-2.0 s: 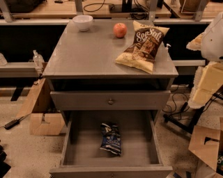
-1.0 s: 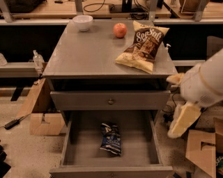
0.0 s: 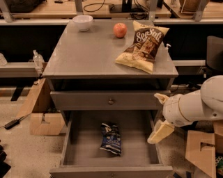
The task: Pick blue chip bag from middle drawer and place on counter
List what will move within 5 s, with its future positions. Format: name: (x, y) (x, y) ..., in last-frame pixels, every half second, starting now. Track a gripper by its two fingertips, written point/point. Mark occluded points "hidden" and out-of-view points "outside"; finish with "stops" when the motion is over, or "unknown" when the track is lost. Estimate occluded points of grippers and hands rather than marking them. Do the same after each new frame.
blue chip bag: (111, 139) (111, 139) (111, 139) (111, 139) (111, 139) (112, 139) (112, 139) (109, 140) (106, 141) (105, 141) (104, 140)
robot gripper: (149, 141)/(155, 95) (140, 143)/(148, 101) (131, 144)/(141, 106) (122, 144)/(134, 112) (116, 146)/(129, 117) (112, 149)/(125, 120) (106, 152)/(118, 126) (102, 152)/(113, 130) (100, 150)/(108, 132) (100, 148)/(107, 134) (100, 148)/(106, 133)

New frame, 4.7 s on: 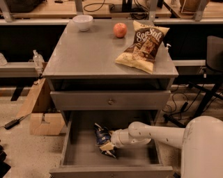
blue chip bag: (105, 140) (104, 139) (101, 132) (97, 118) (93, 94) (87, 70) (78, 46) (72, 38) (75, 37) (82, 38) (83, 40)
robot gripper: (100, 148)/(107, 134) (100, 148)/(105, 133) (99, 142)/(102, 126) (97, 129)/(99, 110) (92, 105)/(96, 85) (85, 81)/(91, 60) (76, 59)/(83, 37) (70, 51)/(76, 31) (71, 49)/(78, 31) (78, 49)/(85, 32) (80, 50)/(87, 33)

